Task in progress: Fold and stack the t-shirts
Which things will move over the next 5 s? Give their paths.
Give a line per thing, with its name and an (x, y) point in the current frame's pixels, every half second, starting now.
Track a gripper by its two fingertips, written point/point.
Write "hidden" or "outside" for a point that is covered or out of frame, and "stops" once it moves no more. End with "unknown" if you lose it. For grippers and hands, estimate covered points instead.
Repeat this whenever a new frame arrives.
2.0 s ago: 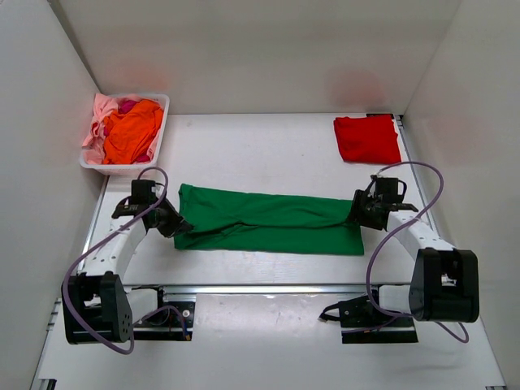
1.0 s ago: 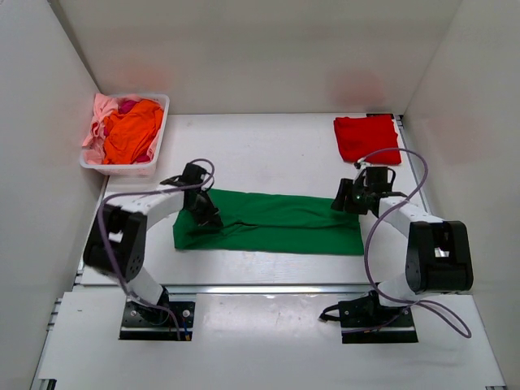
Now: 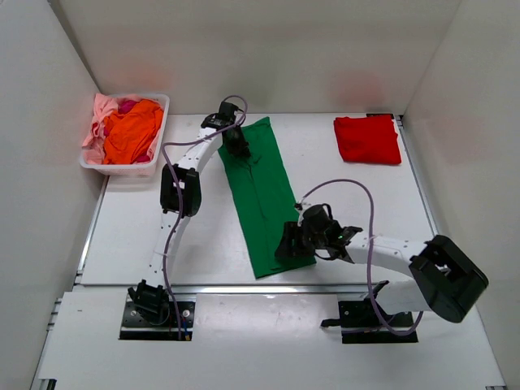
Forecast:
green t-shirt: (264, 201) (259, 196) (259, 196) (259, 196) (259, 196) (259, 196) (259, 196) (259, 196) (259, 196) (255, 201) (253, 184)
robot's left gripper: (246, 154)/(249, 153) (244, 144)/(248, 142) (226, 251)/(232, 249) (233, 262)/(239, 259) (246, 262)/(252, 259) (244, 265)/(251, 261) (249, 270)/(249, 270) (235, 273)/(249, 266) (253, 267)/(253, 267) (240, 272)/(240, 272) (234, 220)/(234, 219)
robot's right gripper: (276, 256)/(287, 255) (266, 243)/(280, 238) (301, 244)/(314, 241) (296, 261)/(308, 260) (293, 264)/(301, 264) (292, 264)/(300, 263) (297, 264)/(297, 264) (297, 264)/(297, 264) (298, 263)/(298, 263) (296, 264)/(296, 264) (286, 217)/(286, 217)

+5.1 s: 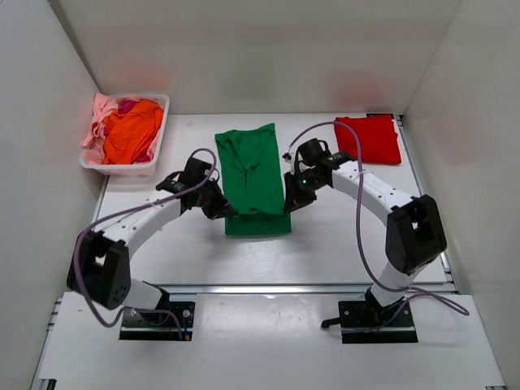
green t-shirt: (253, 180) (252, 177) (251, 175) (250, 174) (250, 174) (250, 174) (251, 177) (254, 195) (257, 227) (259, 217) (259, 210)
robot's left gripper: (235, 213)/(236, 213) (229, 192)/(229, 192) (227, 186)/(230, 183) (222, 178)/(228, 169) (221, 211)/(232, 202) (218, 223)/(229, 214) (222, 222)/(231, 215) (226, 240)/(226, 240) (219, 264)/(219, 264) (223, 236)/(223, 236) (228, 197)/(228, 196)
robot's right gripper: (286, 212)/(286, 212) (280, 185)/(280, 185) (274, 171)/(281, 172) (284, 160)/(298, 163) (273, 210)/(292, 211) (279, 212)/(292, 215) (277, 213)/(285, 216) (287, 238)/(287, 238) (291, 270)/(291, 270) (294, 226)/(294, 226) (288, 189)/(288, 189)

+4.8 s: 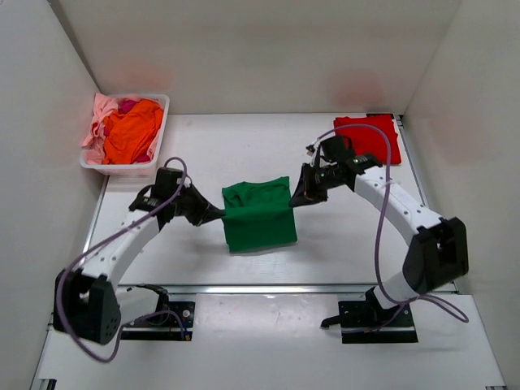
green t-shirt: (259, 214) (259, 205) (258, 197) (258, 197) (257, 195) (256, 193) (260, 188) (302, 149) (337, 135) (356, 131) (365, 110)
robot's left gripper: (223, 214)/(223, 214) (227, 185)/(228, 184) (223, 182)/(227, 175) (203, 166)/(208, 156) (240, 186)/(246, 177) (240, 182)/(245, 173) (240, 182)/(245, 172) (234, 172)/(237, 161) (235, 180)/(238, 167) (237, 184)/(241, 172) (237, 187)/(242, 172)
robot's right gripper: (291, 205)/(291, 205) (287, 178)/(287, 178) (276, 166)/(289, 170) (281, 171)/(299, 177) (275, 184)/(292, 189) (266, 188)/(279, 194) (273, 191)/(273, 191) (305, 134)/(306, 134) (345, 129)/(345, 129) (369, 119)/(369, 119) (373, 96)/(373, 95)

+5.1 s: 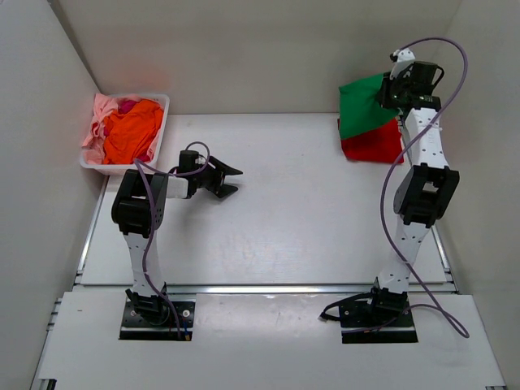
green t-shirt: (367, 104) (378, 130) (379, 131) (380, 131) (380, 131) (379, 132) (375, 136) (371, 139) stops
robot's right gripper: (378, 96)/(379, 95) (387, 129)/(390, 130) (383, 116)/(406, 114) (348, 108)/(365, 106) (346, 137)/(358, 137) (356, 130)/(356, 130) (355, 138)/(355, 138) (367, 144)/(381, 148) (378, 139)/(392, 145) (382, 154)/(396, 160) (397, 149)/(397, 149)

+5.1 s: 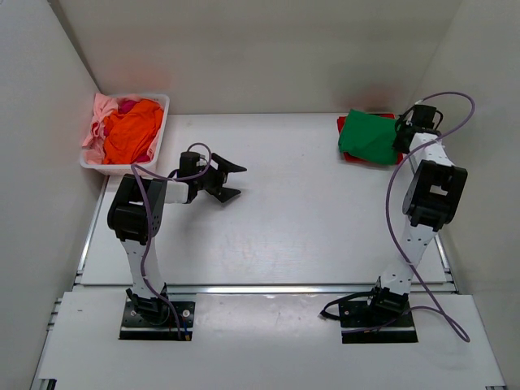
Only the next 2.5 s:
robot's left gripper: (240, 191)/(246, 169) (240, 191)/(246, 170) (240, 192)/(246, 171) (240, 194)/(246, 172) (235, 198)/(244, 177) (192, 183)/(215, 173)
robot's right gripper: (397, 148)/(397, 148) (404, 143)/(404, 143) (409, 127)/(409, 127) (412, 132)/(415, 132) (390, 125)/(420, 126) (359, 161)/(389, 162)

